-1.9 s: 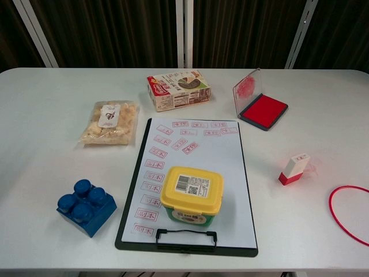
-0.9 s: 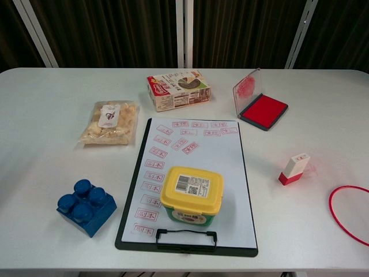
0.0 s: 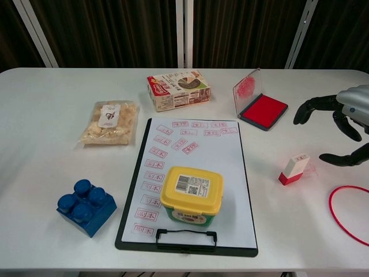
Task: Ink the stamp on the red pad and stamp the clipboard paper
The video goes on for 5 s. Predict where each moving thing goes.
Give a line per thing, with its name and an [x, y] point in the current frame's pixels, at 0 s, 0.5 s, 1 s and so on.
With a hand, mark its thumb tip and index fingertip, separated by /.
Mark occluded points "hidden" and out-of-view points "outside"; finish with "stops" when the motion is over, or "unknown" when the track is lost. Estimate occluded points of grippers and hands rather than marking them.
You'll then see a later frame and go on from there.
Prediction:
white and red stamp: [295, 169] [295, 169] [295, 169] [295, 169] [294, 168] [300, 135] [298, 94] [287, 92] [273, 98] [272, 102] [270, 103]
five-fingered robot hand: [320, 157]/[296, 123] [303, 172]/[283, 144] [298, 172]/[284, 152] [295, 172]/[287, 156] [294, 170]/[290, 159] [300, 137]/[298, 125] [297, 92]/[296, 82] [285, 89]/[284, 81] [270, 96]/[269, 88] [269, 102]/[268, 93] [266, 104]/[265, 95]

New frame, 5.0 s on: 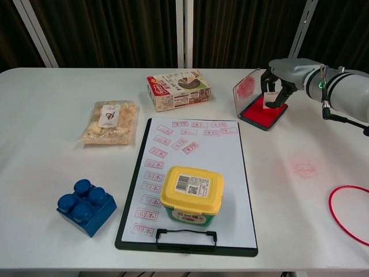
white and red stamp: [270, 103] [273, 104] [267, 98] [244, 96] [217, 120] [205, 133] [200, 140] [199, 143] [198, 144] [198, 143] [204, 133]
five-fingered robot hand: [266, 104]/[265, 95] [268, 108]/[266, 98] [262, 100]/[261, 90] [239, 99]/[237, 88] [213, 124]/[207, 114] [203, 138]/[196, 128] [199, 144]/[193, 136] [197, 147]/[192, 139] [197, 148]/[191, 140] [196, 148]/[190, 139] [202, 137]/[196, 128]

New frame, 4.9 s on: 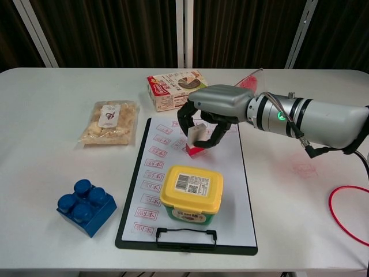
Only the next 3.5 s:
white and red stamp: [196, 140] [234, 106] [314, 150] [309, 157] [307, 162] [309, 162] stops
five-fingered robot hand: [194, 144]/[189, 135] [232, 110]/[227, 99] [313, 155]/[307, 145] [308, 162]/[304, 152] [306, 166]/[301, 157] [310, 167]/[294, 148] [314, 167]/[288, 140] outside

